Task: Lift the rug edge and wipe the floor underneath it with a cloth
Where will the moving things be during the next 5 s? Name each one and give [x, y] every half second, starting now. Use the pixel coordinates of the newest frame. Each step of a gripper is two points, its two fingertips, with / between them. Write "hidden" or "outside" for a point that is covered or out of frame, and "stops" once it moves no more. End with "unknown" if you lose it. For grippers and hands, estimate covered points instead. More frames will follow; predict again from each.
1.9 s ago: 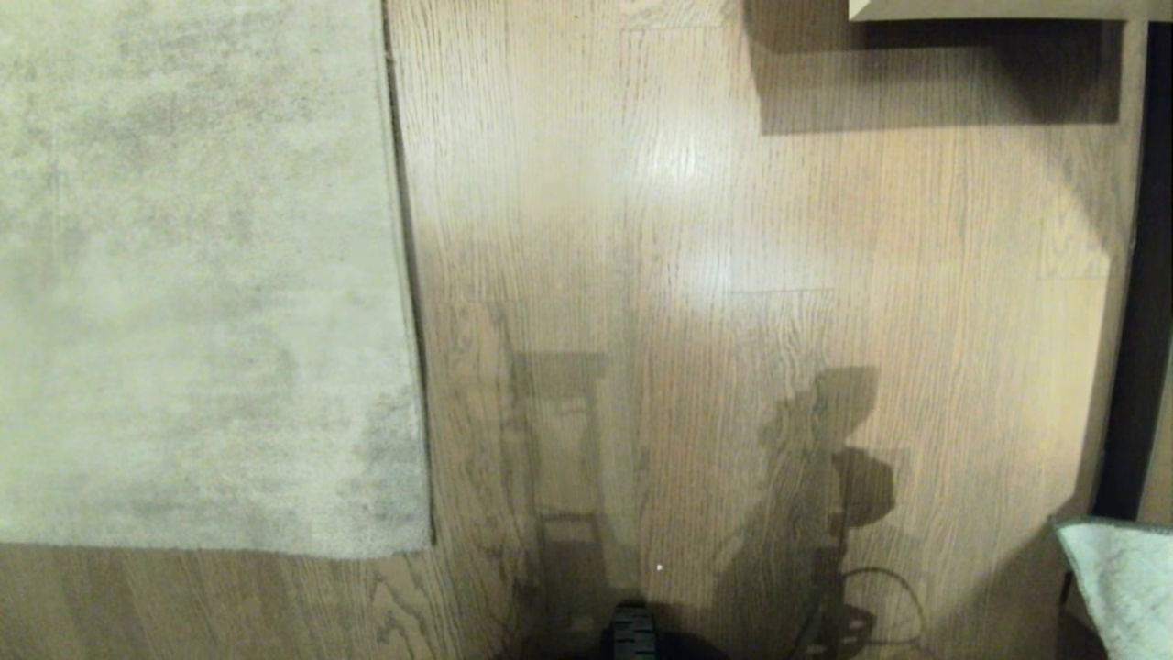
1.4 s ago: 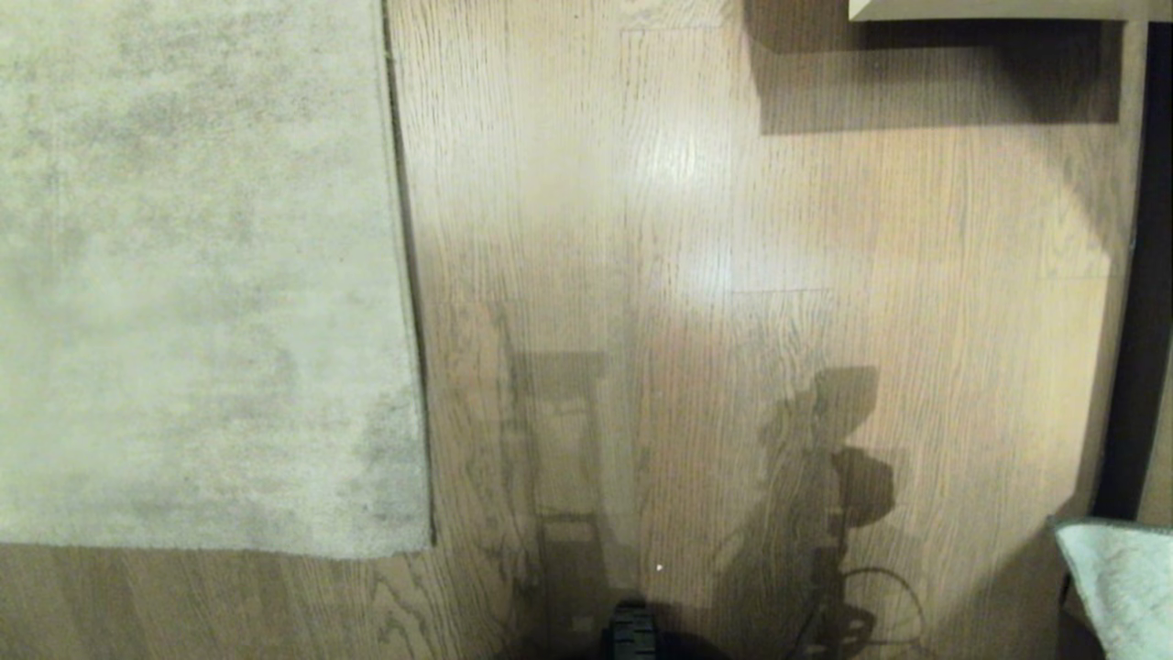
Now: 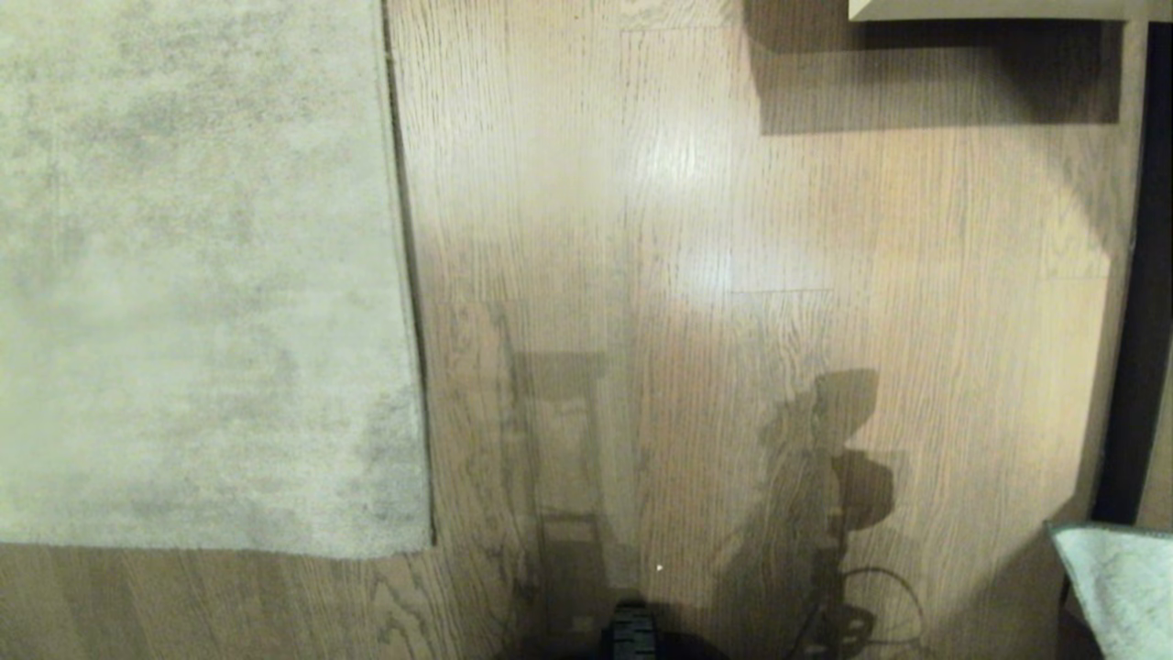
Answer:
light blue cloth: [1127, 590] [1136, 577] [1079, 523] [1017, 467] [956, 403] [921, 342] [926, 326] [915, 323] [899, 318] [883, 294] [874, 290]
robot's right gripper: outside outside outside [1104, 488]/[1108, 487] [976, 405]/[979, 404] [935, 347]/[937, 346] [944, 336]/[954, 334] [917, 344]/[974, 332] [909, 341]/[984, 325] [932, 312]/[1020, 295] [923, 322]/[1014, 300]

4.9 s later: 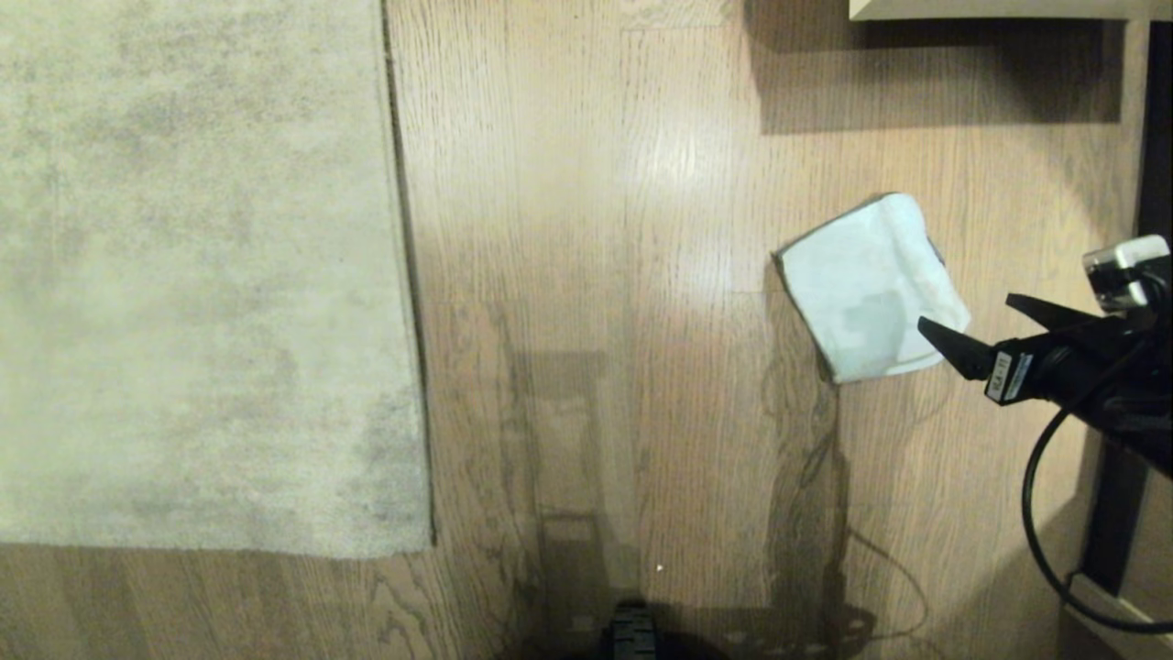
robot's right gripper: [923, 318]/[1013, 296] [936, 345]/[1001, 329] [981, 366]/[983, 366] [1042, 398]/[1045, 398] [1071, 453]/[1073, 452] [1095, 510]/[1097, 510] [1144, 618]/[1147, 617] outside outside outside outside

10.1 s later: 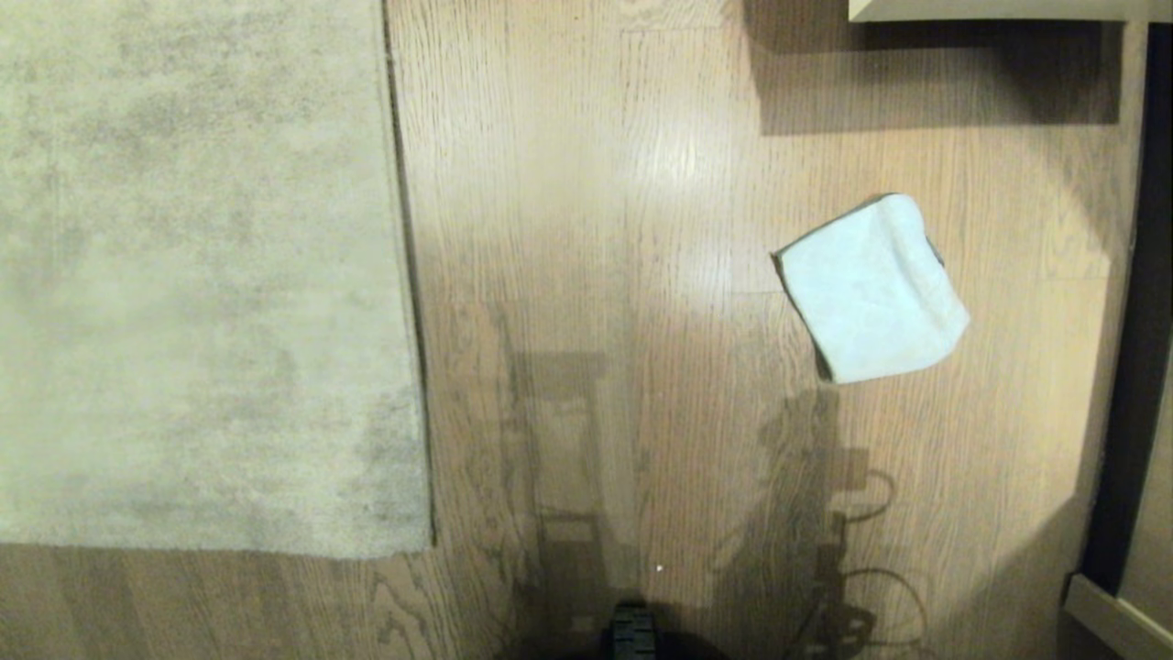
light blue cloth: [874, 290] [874, 290] [864, 300] [843, 323] [823, 348] [806, 372] [795, 398] [785, 422] [778, 446] [773, 472] [767, 499]

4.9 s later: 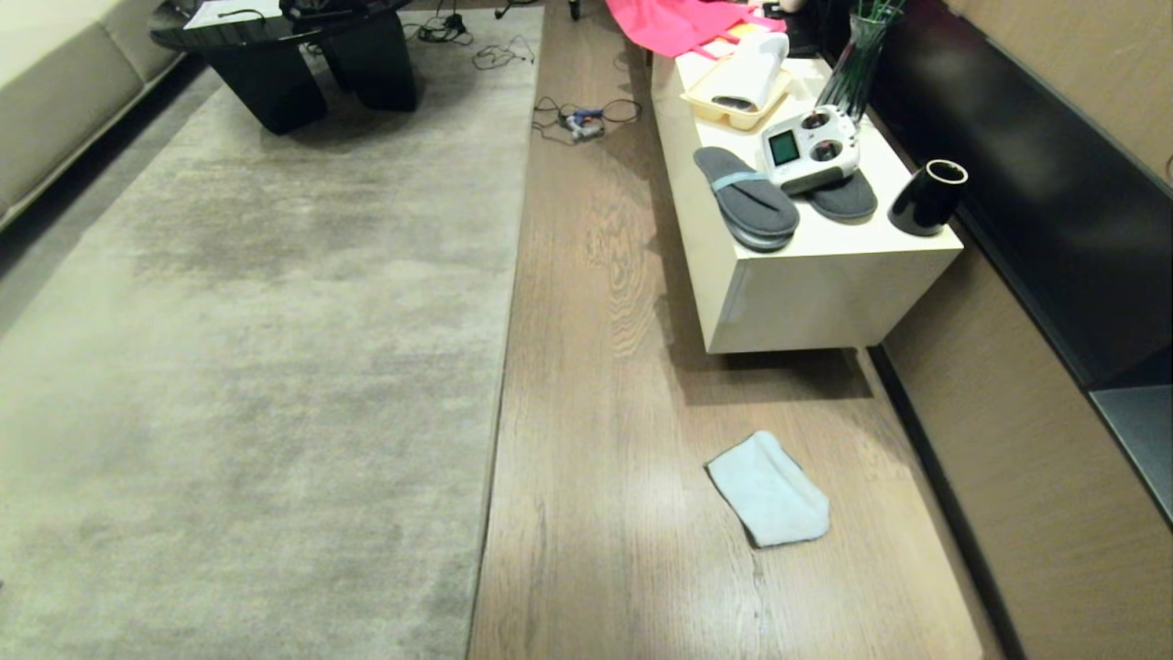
light blue cloth: [768, 491] [765, 519] [764, 537] [763, 554] [762, 568] [762, 568] [762, 568] [762, 568] [762, 569] [760, 573] [757, 580]

